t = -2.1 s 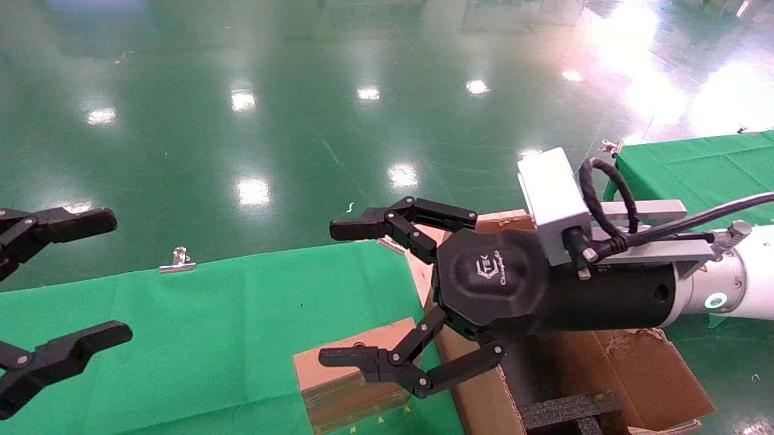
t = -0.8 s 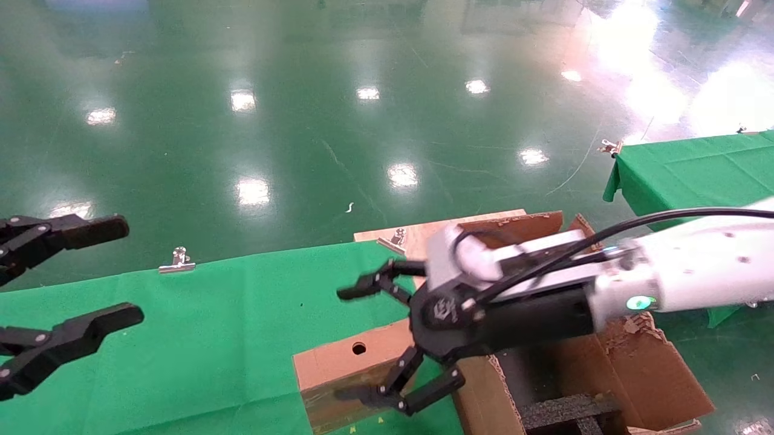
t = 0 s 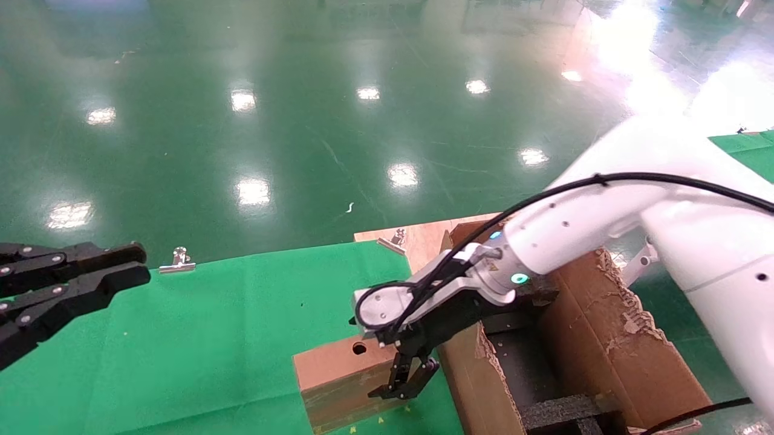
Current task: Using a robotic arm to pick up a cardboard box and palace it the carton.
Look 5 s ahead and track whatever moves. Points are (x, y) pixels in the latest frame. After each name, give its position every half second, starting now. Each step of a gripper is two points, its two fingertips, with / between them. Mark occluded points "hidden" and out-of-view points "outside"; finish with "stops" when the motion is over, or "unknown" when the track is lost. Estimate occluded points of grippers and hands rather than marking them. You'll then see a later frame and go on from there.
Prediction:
small brown cardboard box: (358, 376) (358, 376) (358, 376) (355, 368) (351, 359) (383, 263) (459, 219) (575, 258) (607, 294) (594, 324) (602, 336)
robot's left gripper: (43, 295)/(39, 273) (43, 286)/(42, 280) (43, 294)/(39, 273) (35, 320)/(26, 255) (20, 344)/(7, 243) (13, 352)/outside stops
robot's right gripper: (373, 388)/(357, 331) (383, 389)/(361, 336) (381, 388)/(361, 340) (374, 382)/(361, 350) (366, 343)/(361, 328) (393, 225)/(391, 211) (501, 189)/(502, 176) (602, 248)/(605, 236) (624, 290)/(627, 280) (613, 304)/(617, 295) (612, 314)/(620, 309)

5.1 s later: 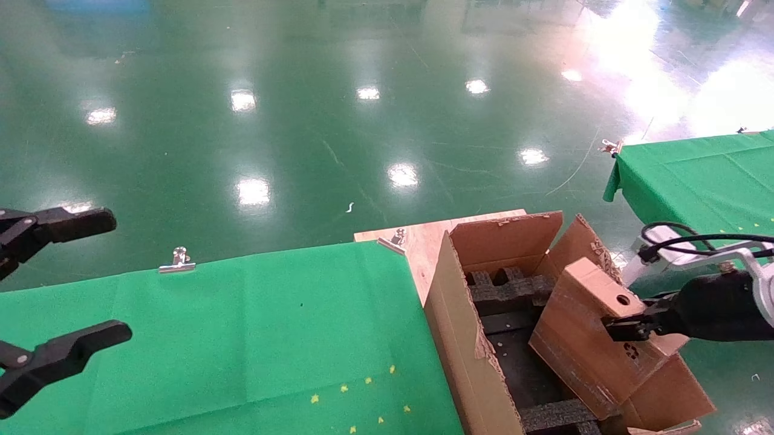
small brown cardboard box: (605, 337) (618, 309) (617, 304) (600, 313) (588, 326) (582, 338) (577, 350) (576, 353) (571, 355) (565, 358) (565, 358)
robot's right gripper: (613, 310)/(622, 305) (634, 286)/(643, 282) (623, 281)/(631, 278) (602, 295)/(609, 292) (588, 315)/(595, 312) (579, 335)/(585, 333) (570, 351)/(576, 348) (567, 355)/(574, 352) (565, 346)/(579, 339) (554, 319)/(583, 307) (499, 247)/(534, 228)

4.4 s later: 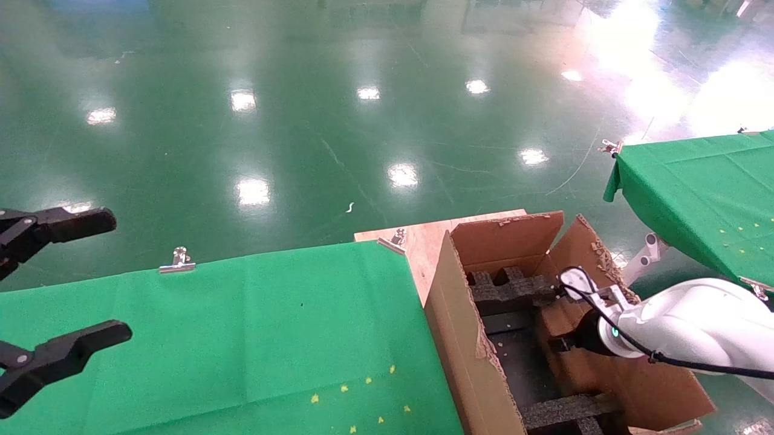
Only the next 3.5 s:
robot's right gripper: (558, 328)/(585, 317) (512, 262)/(547, 244) (462, 214)/(499, 192) (460, 225)/(496, 204) (427, 269)/(459, 243) (382, 308)/(408, 271) (341, 332)/(359, 273) (331, 342)/(338, 244)

